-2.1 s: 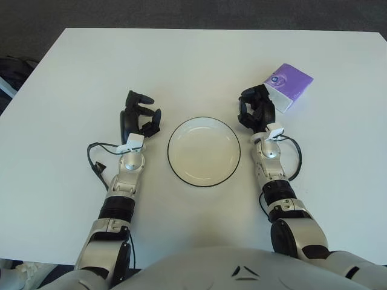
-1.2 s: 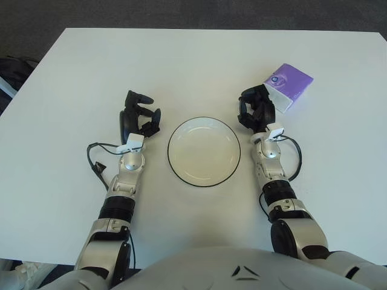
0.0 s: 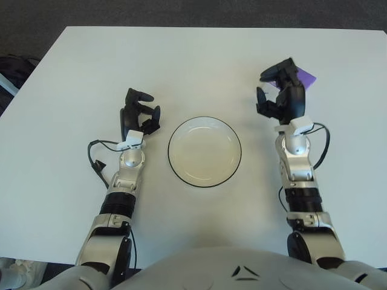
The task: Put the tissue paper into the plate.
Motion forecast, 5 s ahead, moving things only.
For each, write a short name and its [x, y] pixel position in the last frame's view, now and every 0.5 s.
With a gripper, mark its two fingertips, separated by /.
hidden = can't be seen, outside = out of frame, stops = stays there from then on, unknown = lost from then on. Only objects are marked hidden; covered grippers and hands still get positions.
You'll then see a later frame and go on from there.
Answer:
left gripper: [158, 106]/[154, 99] [160, 104]/[155, 97] [161, 103]/[156, 96] [162, 101]/[157, 94] [162, 99]/[157, 92] stops
right gripper: [258, 88]/[261, 76] [265, 65]/[271, 48] [268, 52]/[276, 31] [277, 41]/[287, 17] [284, 64]/[284, 34] [291, 86]/[279, 49] [290, 92]/[275, 59] [291, 94]/[275, 61] [298, 92]/[282, 58] [311, 90]/[292, 54] [316, 93]/[294, 58]

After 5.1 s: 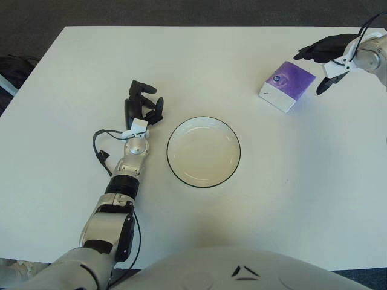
right gripper: [317, 94]/[294, 59] [318, 98]/[295, 63] [314, 100]/[291, 64] [304, 96]/[282, 58] [297, 95]/[274, 56] [295, 95]/[274, 57] [295, 97]/[273, 60] [295, 101]/[272, 65] [299, 101]/[274, 66] [303, 100]/[277, 64] [305, 98]/[280, 62]

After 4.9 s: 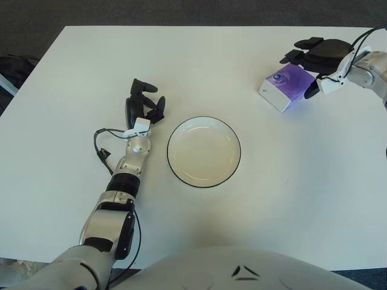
right gripper: [305, 98]/[280, 62] [305, 99]/[280, 64] [305, 100]/[279, 66] [295, 105]/[268, 71] [291, 107]/[265, 74] [290, 109]/[263, 76] [290, 110]/[264, 76] [292, 109]/[266, 76] [294, 109]/[268, 76] stops

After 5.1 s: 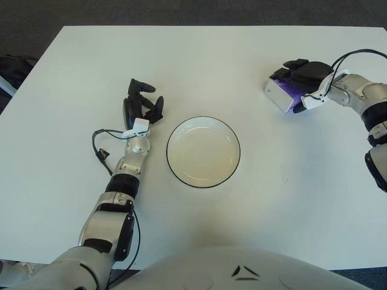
purple tissue pack: [292, 88] [291, 88] [288, 87] [290, 86] [289, 86] [285, 84] [272, 68] [254, 44] [230, 42] [215, 85] [211, 118]
right gripper: [293, 112]/[269, 78] [287, 113]/[268, 78] [279, 111]/[270, 77] [279, 109]/[271, 78] [280, 109]/[269, 79] [277, 107]/[265, 77] [262, 93]/[255, 56] [244, 72]/[239, 23] [226, 75]/[211, 18] [221, 115]/[190, 68] [225, 146]/[184, 110]

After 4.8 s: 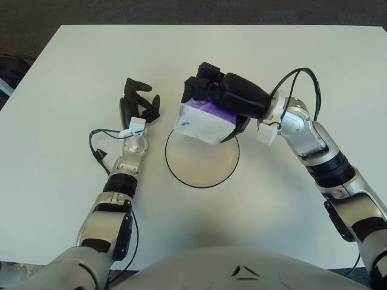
purple tissue pack: [209, 114] [215, 124] [218, 125] [216, 122] [209, 123] [202, 131] [198, 137] stops
left gripper: [158, 95]/[152, 89] [158, 97]/[151, 91] [157, 98]/[151, 92] [158, 99]/[151, 93] [160, 100]/[152, 94] [164, 107]/[157, 99] [167, 111]/[160, 102] [166, 105]/[158, 100] [165, 102]/[158, 100] stops
right gripper: [221, 142]/[182, 101] [232, 151]/[186, 123] [238, 148]/[189, 127] [236, 146]/[187, 123] [225, 152]/[175, 117] [221, 154]/[167, 114] [220, 154]/[164, 111] [220, 153]/[163, 109] [220, 152]/[163, 108] [218, 152]/[163, 108] [229, 129]/[169, 93]

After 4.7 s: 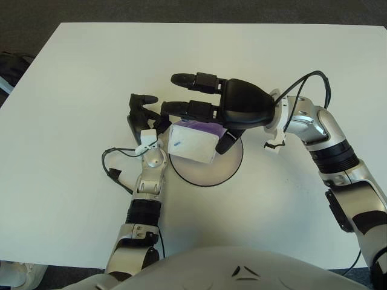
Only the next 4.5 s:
purple tissue pack: [198, 136] [201, 140] [204, 145] stops
left gripper: [165, 102]/[158, 100] [164, 100]/[157, 96] [164, 97]/[157, 92] stops
right gripper: [218, 152]/[162, 108] [236, 114]/[173, 83] [254, 76]/[185, 59] [278, 47]/[199, 37] [294, 40]/[224, 29] [285, 63]/[250, 37] [262, 98]/[272, 52] [259, 94]/[263, 68] [256, 93]/[256, 74] [253, 91]/[253, 73]

